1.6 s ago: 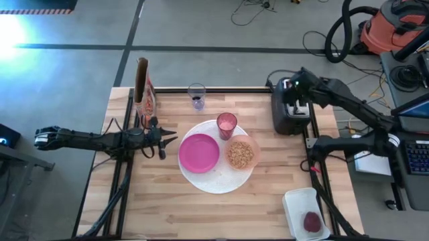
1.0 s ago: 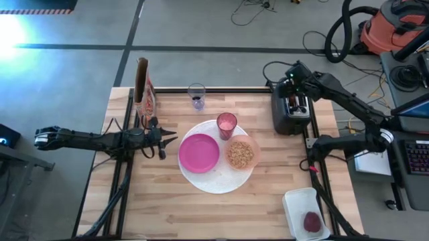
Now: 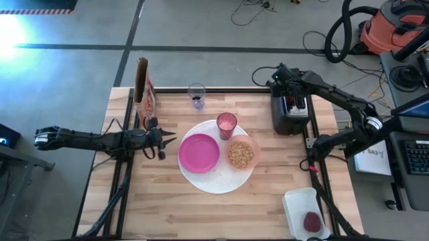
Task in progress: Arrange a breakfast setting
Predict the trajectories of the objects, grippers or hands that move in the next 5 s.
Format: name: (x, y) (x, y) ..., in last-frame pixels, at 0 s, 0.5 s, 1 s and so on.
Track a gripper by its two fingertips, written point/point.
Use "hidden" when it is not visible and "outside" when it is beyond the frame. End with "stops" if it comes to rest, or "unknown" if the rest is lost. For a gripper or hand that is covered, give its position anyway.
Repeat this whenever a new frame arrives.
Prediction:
brown bagel: (291, 100) (291, 100) (291, 100) (291, 100) (290, 93) (291, 78) (265, 81) (235, 108) (206, 133) (190, 140) (183, 142)
robot's right gripper: (286, 88)/(292, 88) (289, 85)/(295, 85) (288, 86)/(293, 86) (289, 86)/(291, 86) (289, 81)/(291, 81) (290, 65)/(292, 65) (266, 72)/(267, 72) (236, 101)/(237, 100) (207, 128)/(208, 127) (190, 137)/(191, 135) (186, 139)/(186, 137)

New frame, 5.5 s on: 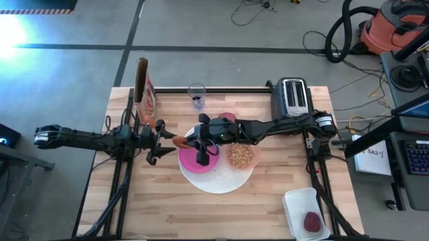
brown bagel: (183, 142) (182, 141) (182, 142) (184, 144) (190, 147) (192, 147) (197, 149) stops
robot's left gripper: (179, 138)/(176, 148) (179, 140)/(177, 145) (178, 142)/(178, 143) (181, 144)/(181, 144) (186, 147)/(186, 147) (189, 146)/(189, 146) (195, 149)/(195, 149) (194, 147)/(195, 150) (190, 146)/(192, 150) (185, 144)/(186, 148) (181, 139)/(181, 145)
robot's right gripper: (185, 139)/(186, 137) (185, 139)/(185, 137) (185, 142)/(186, 138) (198, 134)/(200, 126) (207, 129)/(210, 121) (212, 132)/(215, 124) (214, 133)/(217, 125) (214, 133)/(218, 126) (217, 134)/(221, 126) (224, 131)/(228, 124) (236, 132)/(241, 126)

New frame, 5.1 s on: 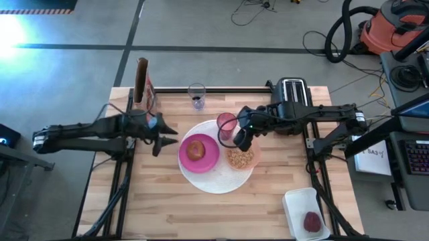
robot's left gripper: (179, 135)/(179, 142) (167, 132)/(168, 138) (167, 139)/(167, 145) (175, 141)/(174, 148) stops
robot's right gripper: (237, 133)/(242, 127) (242, 135)/(247, 129) (257, 156)/(263, 152) (271, 182)/(279, 180) (278, 205)/(287, 205) (291, 222)/(300, 221) (304, 226)/(314, 225) (307, 226)/(316, 225) (307, 226)/(316, 224) (291, 222)/(297, 220) (298, 217)/(306, 215)

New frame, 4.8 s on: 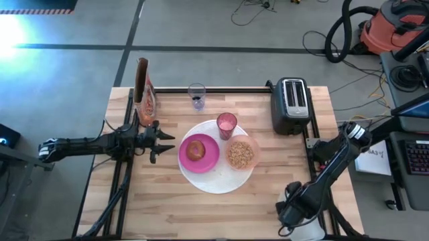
dark red apple: hidden hidden hidden hidden (297, 223) hidden hidden hidden hidden (299, 227) (303, 216)
robot's left gripper: (175, 139)/(175, 146) (175, 139)/(175, 146) (175, 139)/(175, 146) (175, 139)/(175, 145) (175, 134)/(175, 140) (175, 133)/(175, 138) (174, 130)/(175, 135) (174, 129)/(175, 135) (173, 126)/(174, 131) stops
robot's right gripper: (298, 216)/(305, 214) (294, 221)/(304, 218) (294, 222)/(302, 216) (302, 226)/(304, 216) (308, 228)/(307, 217) (301, 232)/(297, 221) (304, 240)/(298, 230) (301, 237)/(296, 227) (299, 234)/(296, 229) (305, 232)/(303, 227) (309, 216)/(307, 212)

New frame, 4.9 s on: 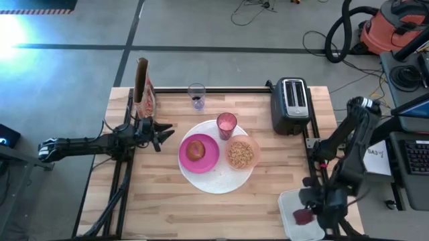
dark red apple: (303, 216) (303, 216) hidden hidden hidden hidden hidden hidden hidden (281, 182) (255, 165)
robot's left gripper: (173, 126)/(175, 131) (173, 126)/(175, 131) (173, 126)/(175, 131) (173, 126)/(175, 131) (173, 126)/(175, 131) (173, 126)/(175, 131) (173, 126)/(175, 131) (173, 126)/(175, 131) (173, 126)/(175, 131) (173, 126)/(175, 131) (170, 139)/(167, 145)
robot's right gripper: (310, 218)/(308, 214) (304, 210)/(304, 207) (309, 224)/(309, 215) (307, 229)/(305, 216) (302, 234)/(299, 220) (301, 225)/(299, 212) (306, 223)/(304, 211) (308, 223)/(306, 214) (307, 223)/(306, 213) (280, 179)/(281, 169) (255, 161)/(260, 152)

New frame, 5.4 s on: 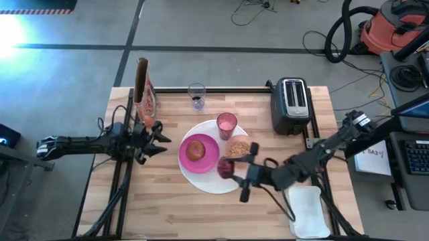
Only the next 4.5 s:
dark red apple: (226, 167) (205, 160) (192, 152) (187, 150) (187, 149) (187, 151) (186, 153) stops
robot's left gripper: (172, 142)/(168, 149) (173, 146)/(170, 154) (174, 139)/(171, 147) (176, 153)/(171, 161) (181, 146)/(176, 157) (185, 142)/(179, 155) (191, 150)/(183, 162) (190, 154)/(183, 163) stops
robot's right gripper: (225, 167)/(228, 157) (204, 157)/(205, 147) (189, 149)/(190, 140) (187, 147)/(189, 138) (188, 147)/(189, 137) (186, 150)/(186, 140) stops

